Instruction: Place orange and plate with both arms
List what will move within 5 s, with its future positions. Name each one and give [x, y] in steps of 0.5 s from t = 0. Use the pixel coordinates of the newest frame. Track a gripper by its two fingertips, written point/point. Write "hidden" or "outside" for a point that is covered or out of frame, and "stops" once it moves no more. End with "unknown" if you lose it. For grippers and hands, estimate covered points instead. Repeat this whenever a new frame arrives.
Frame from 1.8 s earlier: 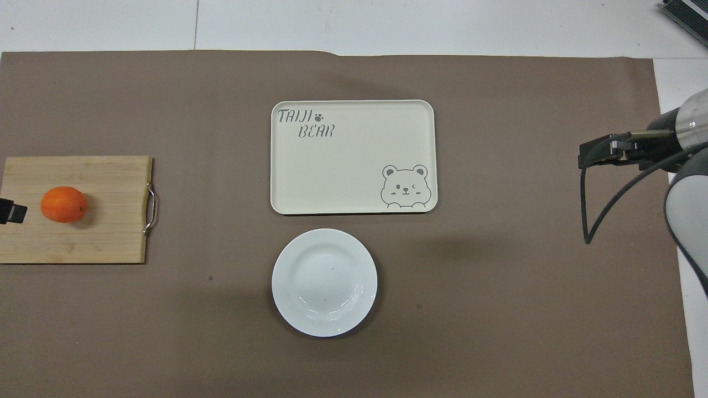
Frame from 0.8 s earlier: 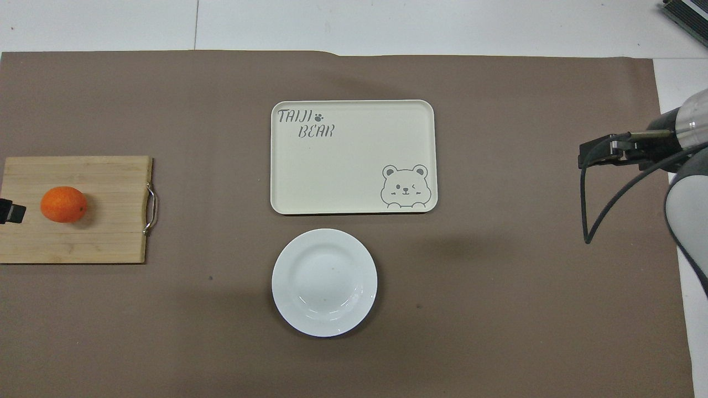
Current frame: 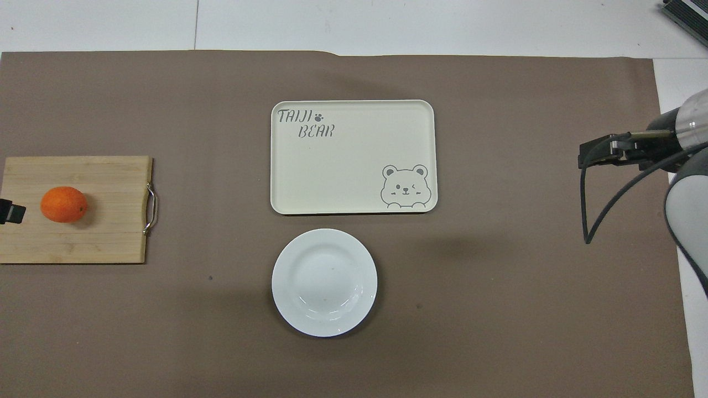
robot's left gripper: [15, 214]/outside [16, 214]/outside [18, 214]/outside [19, 214]/outside [19, 213]/outside [28, 198]/outside [44, 205]/outside [66, 202]/[21, 198] [77, 205]/[40, 201] [68, 202]/[34, 197] [76, 204]/[39, 196]

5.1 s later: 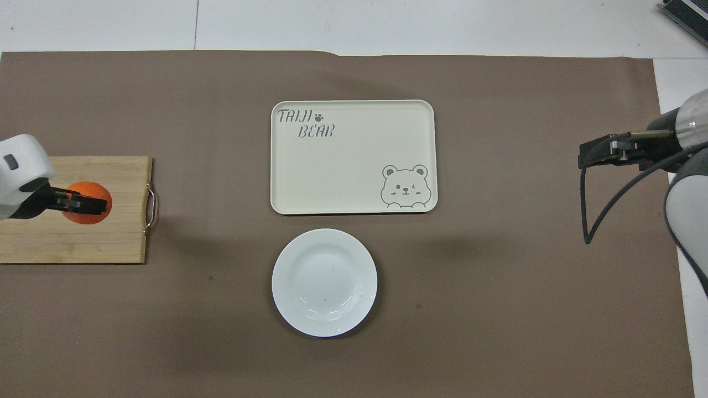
orange: [86, 203] [215, 225] [311, 270] hidden hidden [330, 292] [338, 300] [339, 299] [342, 294] [334, 297] [315, 303]
robot's left gripper: [97, 204]/[60, 197] [226, 223]/[191, 218] [330, 268]/[296, 265] [341, 283]/[308, 279] [344, 282]/[303, 278] [328, 251]/[286, 248] [249, 196]/[201, 191] [117, 166]/[58, 158] [39, 184]/outside stops
robot's right gripper: [636, 165]/[580, 163] [636, 165]/[580, 163] [636, 165]/[580, 163] [639, 165]/[582, 163] [613, 178]/[561, 176] [555, 196]/[510, 197] [479, 227]/[441, 229] [410, 254]/[379, 255] [389, 275]/[361, 275] [373, 281]/[354, 281] [359, 289]/[349, 289]

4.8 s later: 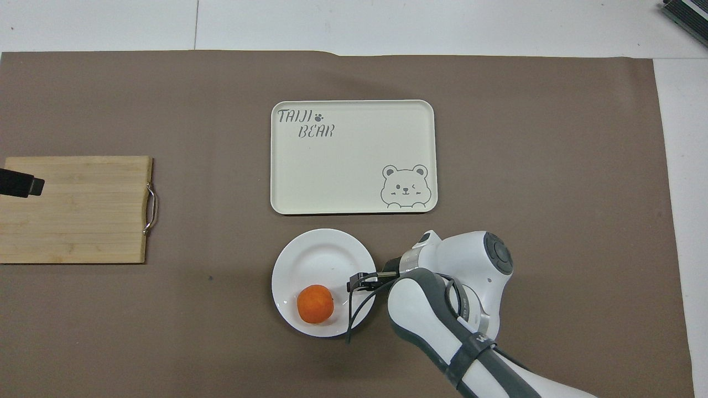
orange: [315, 304] [315, 302] [317, 290] [331, 261] [360, 204] [346, 168] [332, 166] [328, 168] stops
white round plate: [324, 282] [324, 280] [325, 267] [335, 237] [354, 183] [353, 153] [343, 149] stops
robot's right gripper: [365, 287]/[348, 287] [357, 288]/[355, 288] [362, 282]/[359, 282] [365, 251]/[363, 250] [390, 199]/[388, 198] [383, 170]/[381, 168] [374, 167]/[371, 166] [384, 165]/[368, 157] [434, 142]/[400, 136] [522, 126]/[480, 131] [607, 142]/[555, 145]

